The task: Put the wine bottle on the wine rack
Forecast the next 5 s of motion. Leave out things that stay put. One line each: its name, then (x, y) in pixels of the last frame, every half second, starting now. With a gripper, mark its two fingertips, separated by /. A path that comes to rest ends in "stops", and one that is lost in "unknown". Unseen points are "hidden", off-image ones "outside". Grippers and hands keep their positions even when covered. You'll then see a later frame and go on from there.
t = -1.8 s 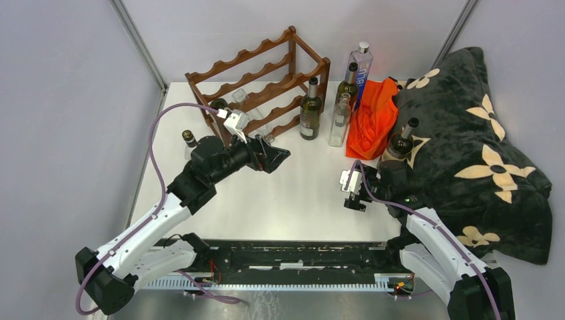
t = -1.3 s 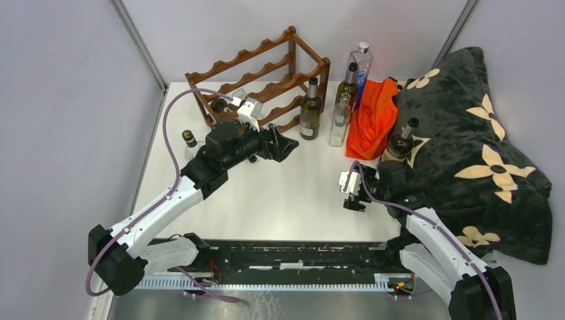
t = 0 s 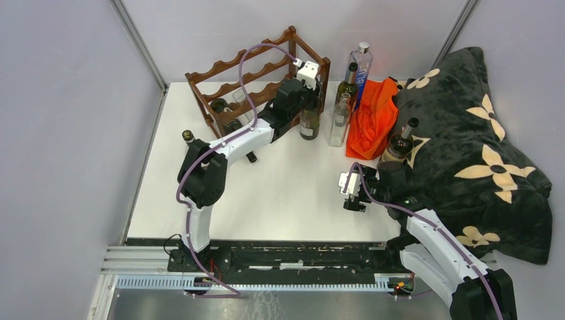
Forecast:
green wine bottle with white label: (310, 113) (304, 126) (297, 137) hidden hidden hidden (297, 136) (299, 133) (300, 129) (294, 125) (286, 119)
robot's left gripper: (312, 90)/(322, 94) (311, 101)/(318, 106) (316, 122)/(320, 130) (315, 134)/(316, 143) (314, 137)/(314, 146) (318, 137)/(318, 145) (322, 139)/(320, 147) (325, 137)/(323, 145) (324, 136)/(321, 143) (316, 128)/(314, 135) (311, 122)/(309, 129)

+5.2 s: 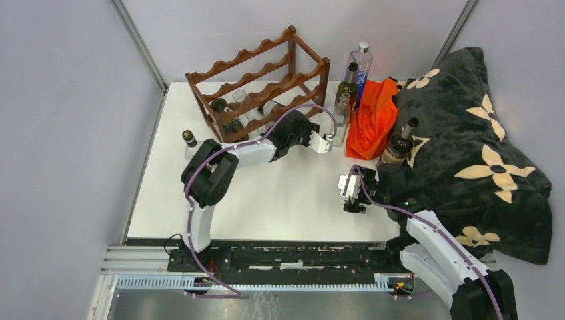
green wine bottle with white label: (283, 118) (287, 118) (287, 118) (287, 118) (287, 118) (287, 118) (286, 119) (285, 121) (283, 125) (278, 134) (277, 135)
wooden wine rack: (259, 93) (259, 93) (259, 93) (259, 93) (259, 93) (259, 93) (258, 96) (257, 100) (255, 104) (254, 110) (253, 111)
robot's left gripper: (307, 121)/(306, 129) (302, 118)/(300, 140) (310, 117)/(310, 142) (299, 118)/(310, 146) (283, 120)/(300, 140) (277, 79)/(298, 92) (277, 79)/(294, 90) (281, 91)/(285, 95) (281, 101)/(284, 104) (274, 113)/(277, 116) (263, 84)/(280, 104)

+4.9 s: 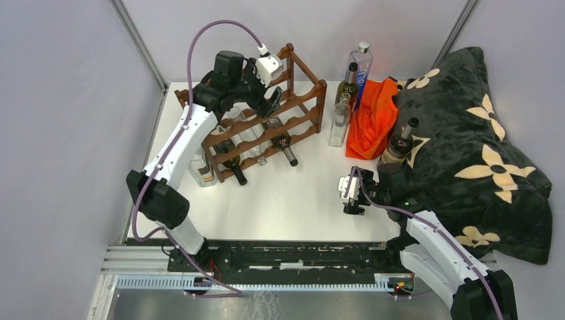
green wine bottle with white label: (277, 135) (277, 135) (277, 135) (277, 135) (277, 135) (275, 134) (280, 139) (273, 130) (270, 125) (269, 122) (267, 120)
robot's left gripper: (264, 88)/(280, 107) (245, 95)/(267, 113) (248, 105)/(268, 123) (246, 113)/(267, 130) (236, 111)/(259, 128) stops
robot's right gripper: (343, 202)/(348, 177) (337, 198)/(339, 174) (313, 183)/(318, 158) (291, 163)/(301, 147) (287, 158)/(297, 148) (292, 157)/(297, 154) (297, 166)/(303, 163) (290, 158)/(295, 156) (286, 155)/(291, 153) (283, 154)/(289, 151) (281, 150)/(286, 148)

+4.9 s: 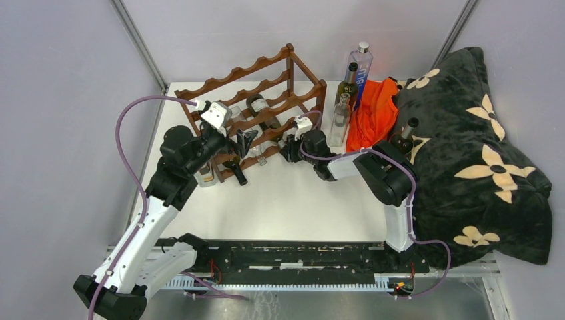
robot's left gripper: (232, 113)/(256, 130) (232, 113)/(256, 130) (232, 113)/(256, 130) (232, 113)/(256, 130) (229, 113)/(253, 125) (202, 135)/(229, 139) (182, 148)/(212, 145) (174, 147)/(205, 142) (175, 152)/(205, 146) (173, 156)/(201, 144) (178, 146)/(202, 135)
robot's right gripper: (281, 150)/(286, 148) (279, 152)/(289, 147) (282, 154)/(295, 146) (287, 167)/(297, 152) (310, 185)/(313, 159) (323, 195)/(323, 168) (325, 196)/(325, 168) stops

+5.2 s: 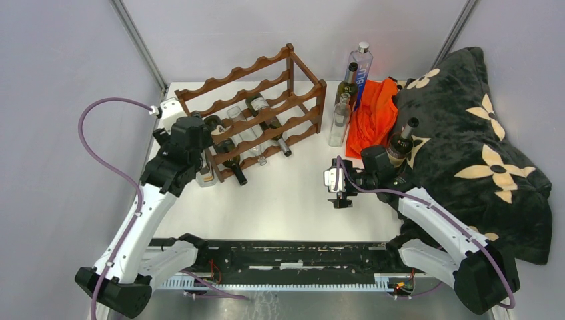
clear square bottle with black cap: (200, 164) (200, 164) (199, 164) (197, 174) (215, 180) (258, 176) (297, 181) (311, 163) (315, 162) stops
robot's left gripper: (176, 143)/(199, 132) (167, 139)/(190, 127) (168, 140)/(183, 132) (176, 146)/(184, 142) (190, 162)/(199, 160) (240, 145)/(247, 147) (298, 148)/(304, 154) (316, 136)/(322, 142) (316, 122)/(334, 138) (282, 120)/(306, 136) (260, 153)/(282, 168)
robot's right gripper: (328, 199)/(327, 172) (328, 200)/(327, 173) (329, 201)/(327, 174) (329, 201)/(327, 175) (329, 202)/(327, 176) (331, 202)/(329, 175) (334, 198)/(334, 172) (336, 196)/(337, 170) (337, 196)/(338, 170) (336, 196)/(337, 169) (337, 167)/(339, 136)

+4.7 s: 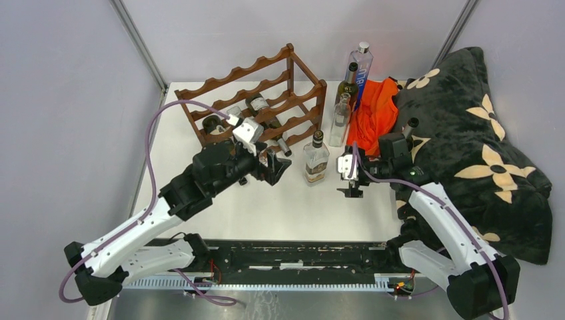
clear square bottle with black cap: (315, 162) (315, 162) (315, 162) (315, 161) (329, 168) (324, 181) (324, 182) (316, 195) (310, 203) stops
robot's left gripper: (268, 145)/(290, 160) (259, 157)/(280, 171) (258, 159)/(279, 172) (265, 167)/(284, 182) (289, 177)/(302, 200) (302, 177)/(313, 202) (311, 176)/(320, 199) (309, 184)/(315, 202) (298, 196)/(301, 214) stops
robot's right gripper: (337, 188)/(337, 160) (330, 147)/(334, 116) (312, 153)/(317, 127) (310, 144)/(312, 138) (335, 149)/(339, 143) (338, 163)/(340, 156) (339, 164)/(341, 158) (341, 177)/(349, 156) (354, 186)/(357, 158) (349, 214)/(342, 189) (338, 211)/(335, 195)

